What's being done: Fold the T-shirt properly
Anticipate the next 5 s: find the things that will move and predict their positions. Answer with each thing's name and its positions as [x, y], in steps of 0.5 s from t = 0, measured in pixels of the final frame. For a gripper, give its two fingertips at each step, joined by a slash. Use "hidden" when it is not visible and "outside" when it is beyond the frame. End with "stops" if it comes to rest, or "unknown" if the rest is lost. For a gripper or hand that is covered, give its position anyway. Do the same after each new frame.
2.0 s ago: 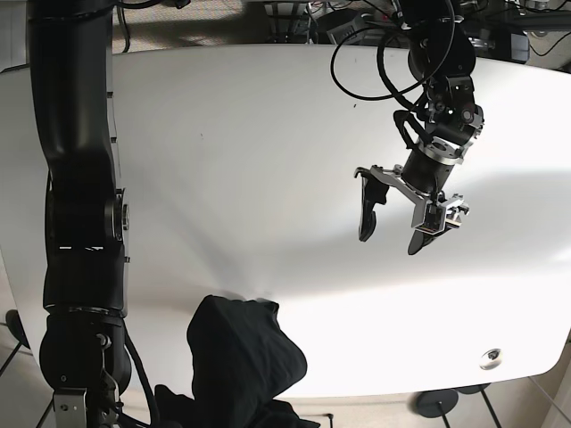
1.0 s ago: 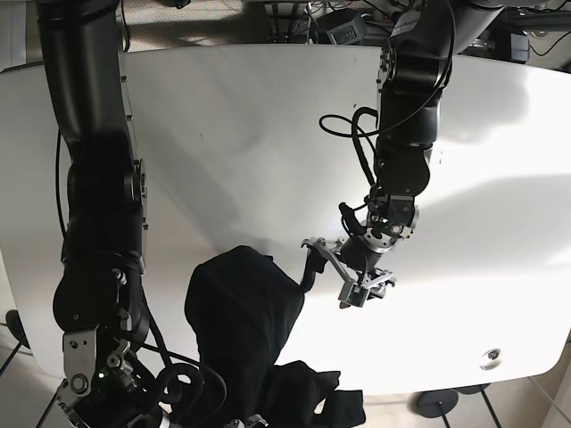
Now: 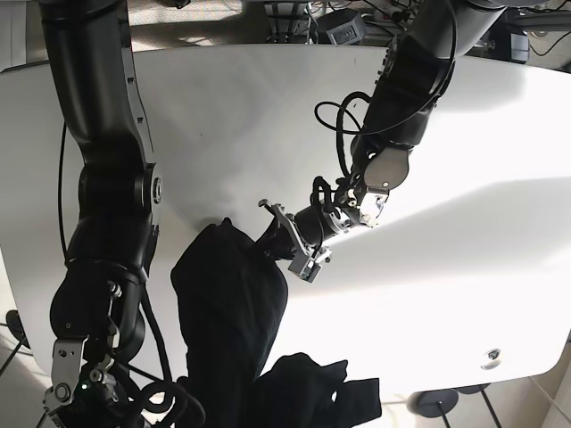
black T-shirt: [254, 346] [277, 373] [288, 301] [277, 226] [286, 202] [287, 202] [288, 202] [282, 219] [281, 275] [335, 358] [377, 304]
robot's left gripper: [259, 261]/[259, 261] [375, 314]/[374, 313] [455, 297]/[455, 297] [464, 218]/[463, 217] [474, 212]/[474, 212] [473, 207]/[473, 206] [473, 207]/[473, 207] [475, 215]/[474, 215] [498, 297]/[498, 297] [521, 375]/[520, 375] [526, 240]/[525, 240]
robot's right gripper: outside outside [183, 331]/[179, 331] [192, 200]/[178, 201] [164, 218]/[121, 209] [199, 284]/[158, 282] [203, 279]/[179, 280] [167, 292]/[166, 292] [119, 406]/[117, 406] outside [182, 326]/[158, 327]

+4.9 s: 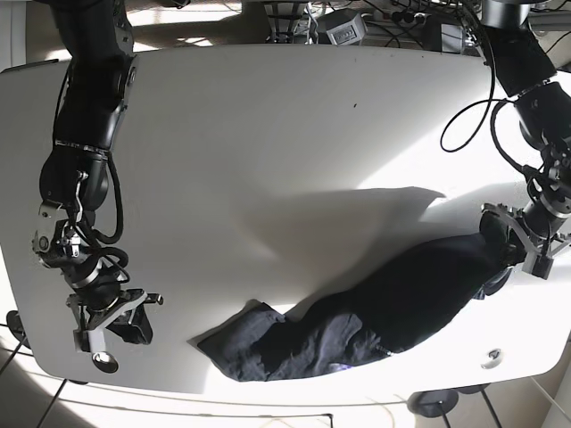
black T-shirt: [370, 312] [406, 270] [421, 249] [421, 249] [411, 247] [294, 223] [290, 216] [288, 209] [288, 202] [276, 217] [248, 266]
robot's left gripper: [509, 266]/[508, 265] [548, 170]/[548, 170] [557, 139]/[556, 139] [556, 139]/[555, 139] [557, 151]/[557, 151] [478, 222]/[477, 221] [481, 219]/[480, 218] [483, 217]/[483, 216] [484, 217]/[483, 216] [487, 232]/[486, 232] [437, 336]/[436, 336]
robot's right gripper: [147, 341]/[139, 340] [245, 275]/[203, 279] [307, 250]/[265, 273] [309, 245]/[269, 268] [273, 255]/[270, 256] [169, 164]/[166, 164] [134, 193]/[99, 183] [117, 223]/[95, 203] [157, 207]/[152, 204] [122, 174]/[119, 174] [65, 303]/[62, 302]

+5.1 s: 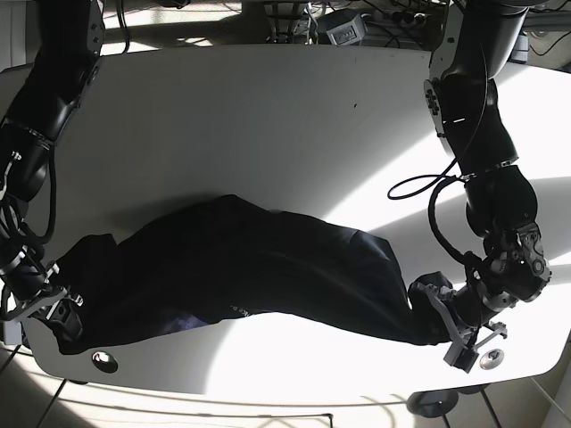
black T-shirt: [243, 276] [241, 415] [261, 237] [266, 189] [267, 188] [269, 186] [269, 185] [269, 185] [269, 185] [281, 177] [263, 207]
robot's left gripper: [428, 344]/[428, 343] outside [483, 238]/[483, 237] [494, 185]/[493, 185] [518, 176]/[492, 167] [537, 202]/[515, 195] [568, 176]/[544, 177] [550, 176]/[521, 186] [513, 191]/[487, 201] [518, 212]/[517, 212] [507, 327]/[505, 327]
robot's right gripper: [74, 339]/[71, 338] outside [86, 218]/[84, 217] [93, 131]/[89, 130] [97, 147]/[66, 137] [133, 236]/[107, 229] [166, 227]/[140, 227] [173, 220]/[171, 220] [173, 220]/[171, 220] [164, 219]/[161, 220] [119, 314]/[116, 314]

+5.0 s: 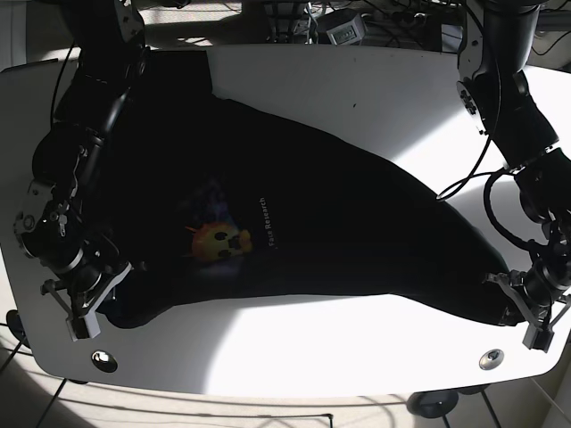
black T-shirt: [263, 207] [277, 401] [219, 312] [193, 265] [178, 230] [195, 232] [228, 232] [295, 229] [267, 240] [290, 330] [299, 381]
robot's left gripper: [507, 327]/[505, 327] outside [536, 295]/[535, 295] [479, 277]/[446, 279] [392, 313]/[361, 316] [378, 291]/[348, 289] [425, 269]/[424, 269] [512, 201]/[511, 201] [475, 282]/[474, 282] [476, 423]/[475, 423] outside
robot's right gripper: [119, 314]/[116, 314] outside [113, 238]/[111, 238] [134, 158]/[131, 158] [116, 105]/[114, 105] [117, 106]/[114, 106] [121, 137]/[118, 137] [146, 173]/[143, 173] [132, 189]/[129, 189] [102, 377]/[99, 377] [106, 397]/[103, 398]

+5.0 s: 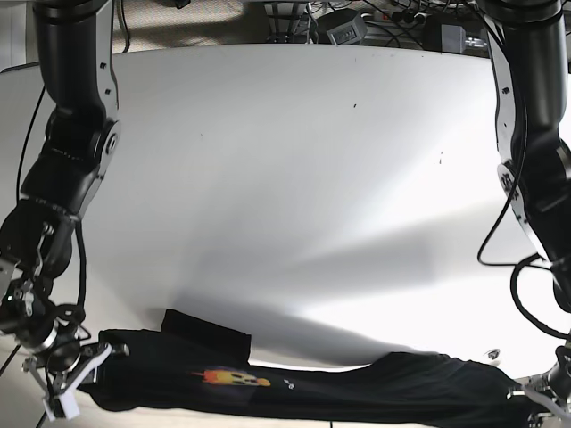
black T-shirt: [299, 381] [294, 235] [285, 208] [279, 208] [276, 205] [277, 205] [290, 201] [309, 191] [302, 160] stops
robot's left gripper: outside [498, 223]/[497, 223] [462, 225]/[461, 225] [470, 259]/[442, 247] [490, 220]/[462, 209] [474, 207]/[466, 205] [479, 198]/[476, 197] [511, 143]/[508, 142] [528, 125]/[504, 119] [540, 133]/[514, 128] [533, 165]/[509, 164]
robot's right gripper: [106, 397]/[103, 398] [117, 190]/[115, 190] [113, 129]/[111, 129] [112, 130]/[110, 130] [115, 120]/[110, 119] [103, 119]/[77, 112] [133, 118]/[131, 118] [106, 160]/[104, 160] [111, 110]/[110, 111] [117, 98]/[77, 98] [134, 168]/[92, 171]

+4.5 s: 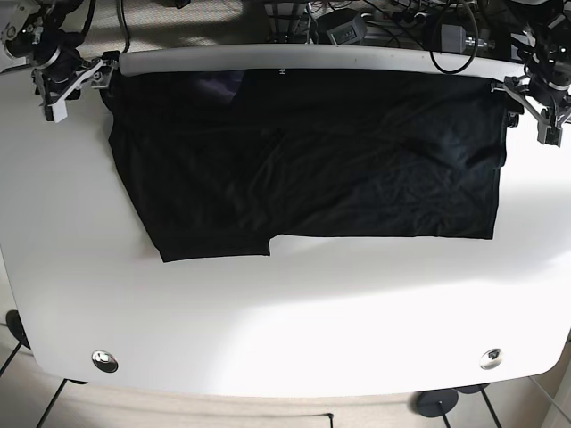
black T-shirt: [300, 159] [300, 159] [300, 159] [302, 158] [302, 159] [299, 198] [279, 334] [288, 288] [294, 247] [292, 214] [290, 180]
robot's left gripper: [540, 133]/[514, 128] [533, 165]/[509, 164] [518, 219]/[492, 219] [521, 206]/[490, 217] [469, 200]/[462, 199] [482, 231]/[480, 231] outside [507, 372]/[505, 371] [497, 206]/[495, 206] [499, 143]/[497, 143] [532, 156]/[504, 151]
robot's right gripper: [117, 98]/[77, 98] [134, 168]/[92, 171] [174, 185]/[133, 189] [164, 181]/[161, 182] [164, 181]/[161, 182] [152, 200]/[150, 201] [80, 424]/[77, 424] [82, 361]/[78, 362] [119, 168]/[116, 168] [123, 103]/[120, 103] [105, 105]/[69, 106]

